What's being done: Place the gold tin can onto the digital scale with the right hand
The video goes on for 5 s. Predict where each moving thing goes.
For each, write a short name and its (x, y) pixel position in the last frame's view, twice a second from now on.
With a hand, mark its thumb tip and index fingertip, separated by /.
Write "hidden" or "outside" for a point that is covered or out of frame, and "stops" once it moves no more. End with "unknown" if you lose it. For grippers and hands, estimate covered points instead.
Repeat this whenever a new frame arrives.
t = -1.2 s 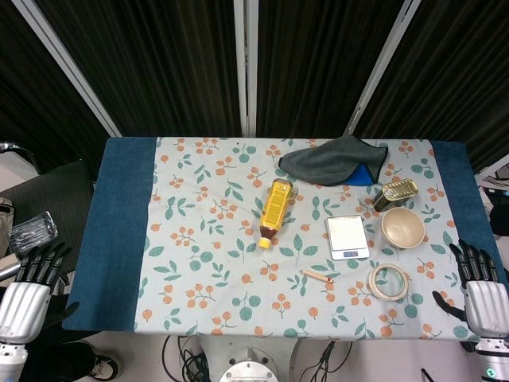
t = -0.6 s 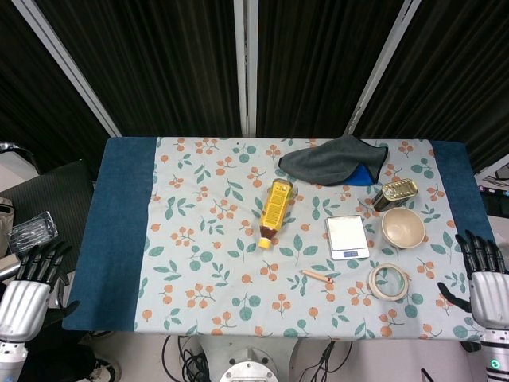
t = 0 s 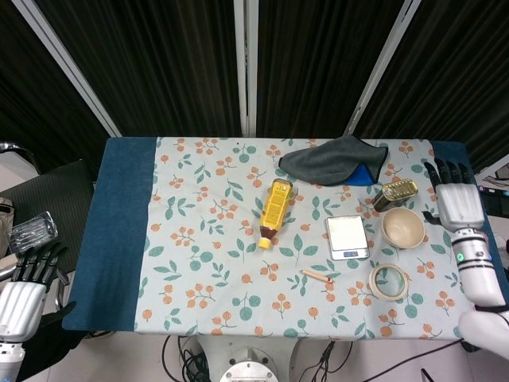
gold tin can: (395, 195) (395, 195) (395, 195) (395, 195) (394, 194) (393, 193) (382, 198) (357, 213) (351, 226) (351, 229) (353, 230)
left robot hand: (75, 303)/(67, 247) (72, 302)/(62, 247) (68, 302)/(59, 246) (72, 298)/(63, 243) (70, 298)/(61, 243) (70, 298)/(60, 243) (69, 299)/(59, 243) (67, 301)/(56, 245) stops
right robot hand: (424, 213)/(425, 163) (406, 212)/(398, 167) (398, 207)/(392, 165) (397, 204)/(392, 169) (396, 200)/(392, 172) (395, 200)/(391, 176) (385, 206)/(380, 181) (364, 222)/(355, 197) (357, 233)/(348, 210) (357, 238)/(345, 212) (381, 244)/(371, 206)

